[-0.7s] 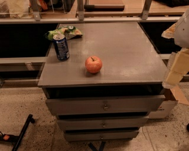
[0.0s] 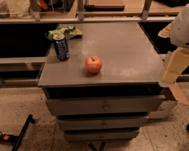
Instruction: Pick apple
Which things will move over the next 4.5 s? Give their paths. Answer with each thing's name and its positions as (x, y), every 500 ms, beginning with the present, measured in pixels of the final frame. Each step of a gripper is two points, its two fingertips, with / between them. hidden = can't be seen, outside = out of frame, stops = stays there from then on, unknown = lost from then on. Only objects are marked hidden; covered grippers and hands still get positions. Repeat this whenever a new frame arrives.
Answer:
red apple: (94, 65) (94, 65) (94, 65) (94, 65) (94, 65) (94, 65) (94, 66) (93, 67) (93, 64) (92, 61)
robot gripper: (164, 85)/(159, 35) (141, 86)/(137, 43) (124, 86)/(122, 47) (113, 84)/(111, 49) (105, 82)/(105, 49) (99, 82)/(99, 50) (94, 79)/(95, 56) (91, 76)/(93, 62) (91, 73)/(92, 60) (91, 70)/(92, 57)

